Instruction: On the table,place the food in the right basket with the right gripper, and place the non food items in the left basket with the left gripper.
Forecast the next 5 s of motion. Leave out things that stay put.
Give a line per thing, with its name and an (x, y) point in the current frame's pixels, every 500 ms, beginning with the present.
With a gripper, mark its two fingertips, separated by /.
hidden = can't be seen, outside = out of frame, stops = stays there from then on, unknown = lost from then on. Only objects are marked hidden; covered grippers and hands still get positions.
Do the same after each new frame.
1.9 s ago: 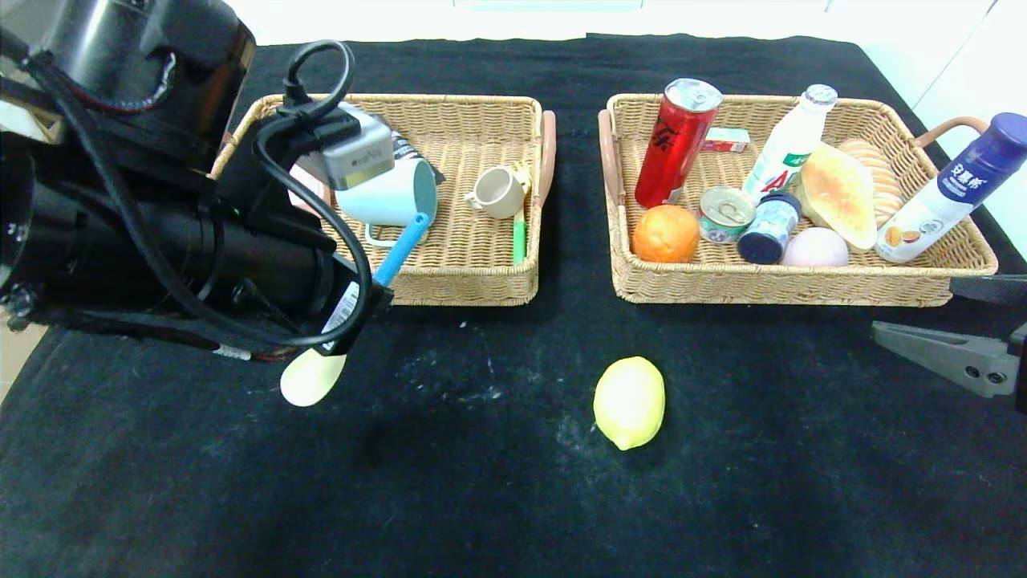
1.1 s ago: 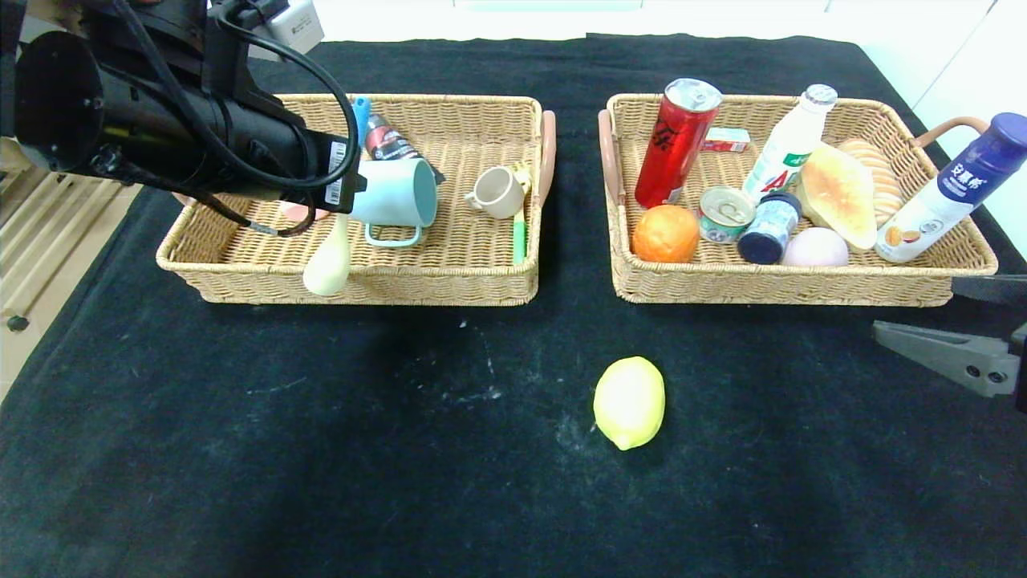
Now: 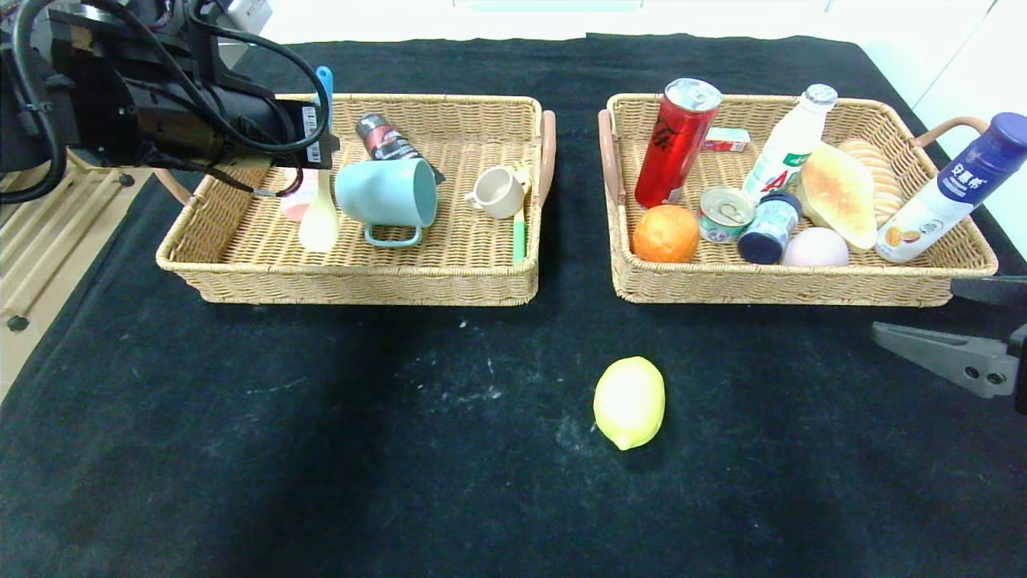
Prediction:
spoon with blue handle: (321, 165) (342, 230) (366, 270) stops
left gripper: (339, 144)/(319, 136) (359, 148)/(317, 121) (371, 149)/(311, 117) (381, 150)/(317, 117) (395, 172)/(325, 134) (407, 242)/(327, 205) (402, 293)/(320, 248) (389, 328)/(308, 269) (376, 363)/(297, 289) (376, 372)/(298, 294) (381, 379)/(303, 298)
right gripper: (871, 329)/(950, 284) (873, 328)/(951, 284) (871, 328)/(950, 284) (871, 329)/(949, 284) (866, 330)/(944, 288) (858, 320)/(939, 282) (853, 316)/(934, 281) (851, 319)/(930, 283) (848, 321)/(926, 285) (844, 321)/(924, 287) (817, 316)/(904, 282)

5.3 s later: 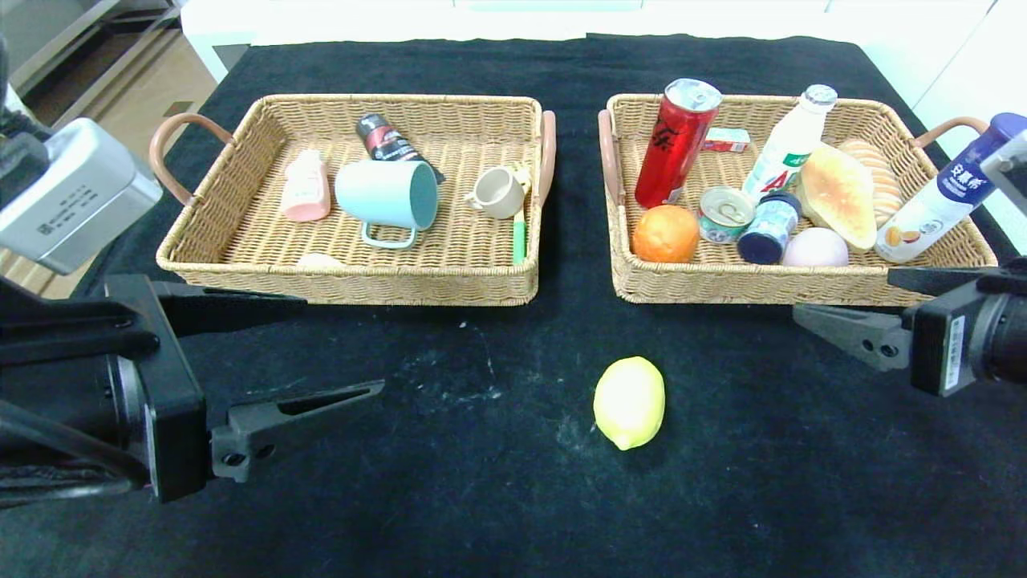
yellow lemon: (629, 401) (629, 401) (629, 401) (629, 401) (629, 401) (629, 401) (629, 401) (629, 401) (630, 401) (644, 378) (690, 321)
right gripper: (793, 311)/(887, 276) (723, 329)/(818, 299) (654, 346)/(749, 322) (595, 364)/(690, 345) (577, 384)/(673, 368) (574, 394)/(670, 380) (578, 395)/(666, 384) (581, 394)/(664, 385) (582, 393)/(664, 385) (590, 371)/(679, 360) (630, 316)/(724, 302)

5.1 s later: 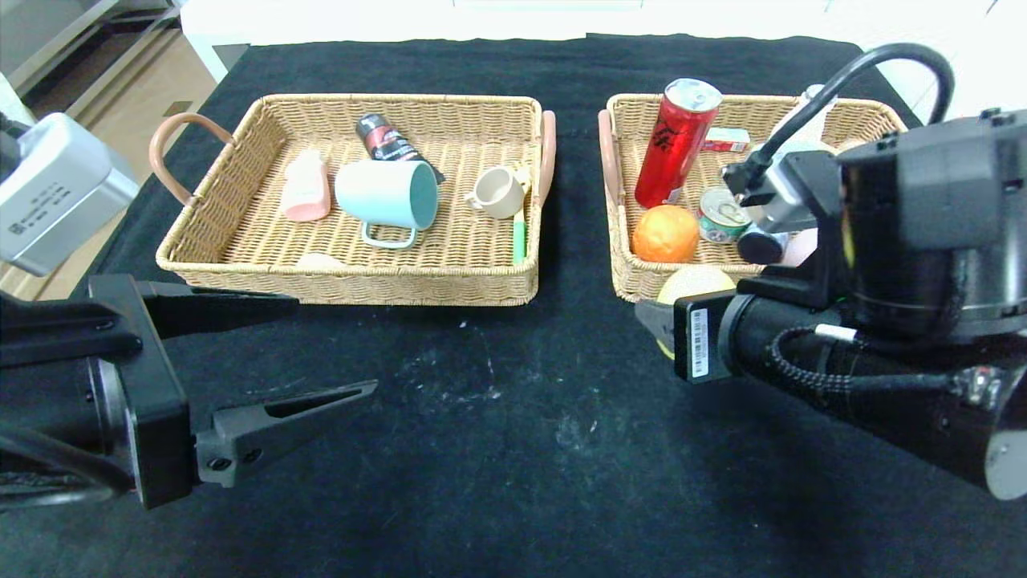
yellow lemon: (696, 313) (757, 241) (782, 172) (776, 147) (763, 154) (752, 162) (742, 169) (732, 176) stops
left gripper: (377, 384)/(298, 302) (377, 384)/(298, 302) (377, 384)/(299, 302) (377, 385)/(300, 303) (378, 386)/(301, 304) (378, 386)/(300, 304) (376, 385)/(298, 302) (374, 384)/(295, 300) (352, 388)/(271, 303) (324, 395)/(240, 310) (191, 467)/(100, 379)
right gripper: (636, 308)/(730, 294) (701, 230)/(780, 218) (729, 164)/(797, 151) (727, 141)/(791, 130) (719, 149)/(782, 139) (715, 154)/(778, 140) (713, 153)/(776, 134) (711, 153)/(775, 129) (762, 183)/(834, 160) (823, 220)/(902, 196) (908, 275)/(992, 242)

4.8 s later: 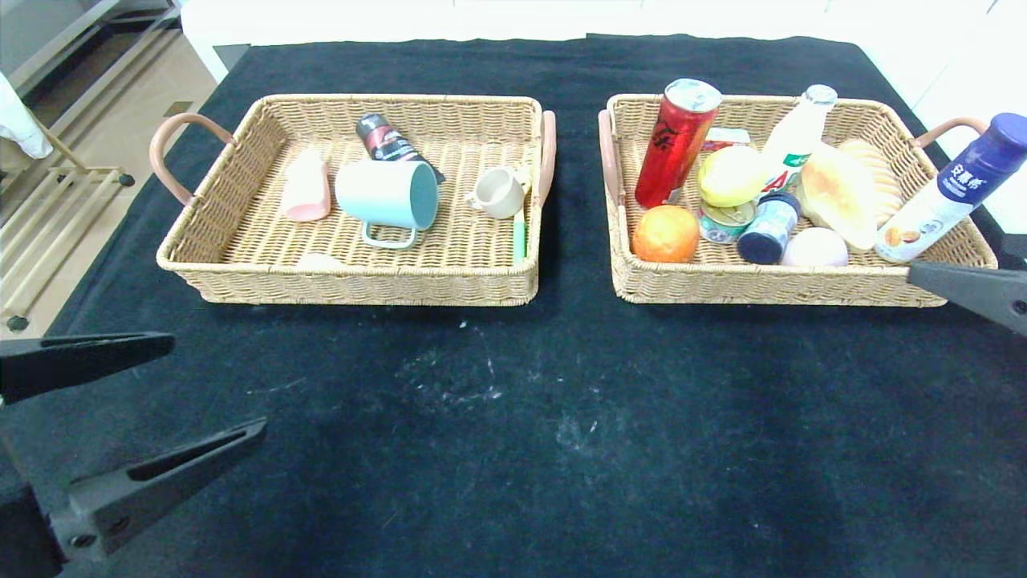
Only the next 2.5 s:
left gripper: (266, 424)/(175, 340) (92, 523)/(0, 430) outside outside outside outside

